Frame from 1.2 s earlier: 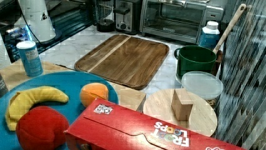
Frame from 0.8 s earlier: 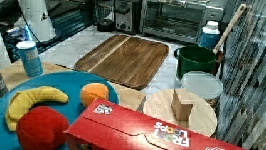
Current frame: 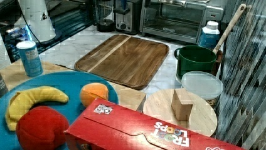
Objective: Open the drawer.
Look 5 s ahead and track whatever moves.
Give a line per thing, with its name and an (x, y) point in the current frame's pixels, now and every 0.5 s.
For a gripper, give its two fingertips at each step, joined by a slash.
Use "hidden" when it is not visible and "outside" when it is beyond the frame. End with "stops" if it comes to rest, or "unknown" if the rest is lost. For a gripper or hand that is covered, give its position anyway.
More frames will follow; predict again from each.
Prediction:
wooden drawer with black handle: (90, 79) (90, 79) (90, 79) (90, 79) (90, 79) (90, 79) (90, 79) (90, 79) (90, 79) (90, 78) (94, 76)
black gripper with blue fingertips: (124, 9)/(136, 2) (116, 25)/(129, 17) (108, 40)/(122, 33) (101, 54)/(115, 47) (99, 61)/(112, 52) (96, 67)/(109, 58) (94, 72)/(107, 63) (92, 75)/(108, 67) (90, 78)/(108, 71) (90, 80)/(109, 74) (97, 77)/(116, 71)

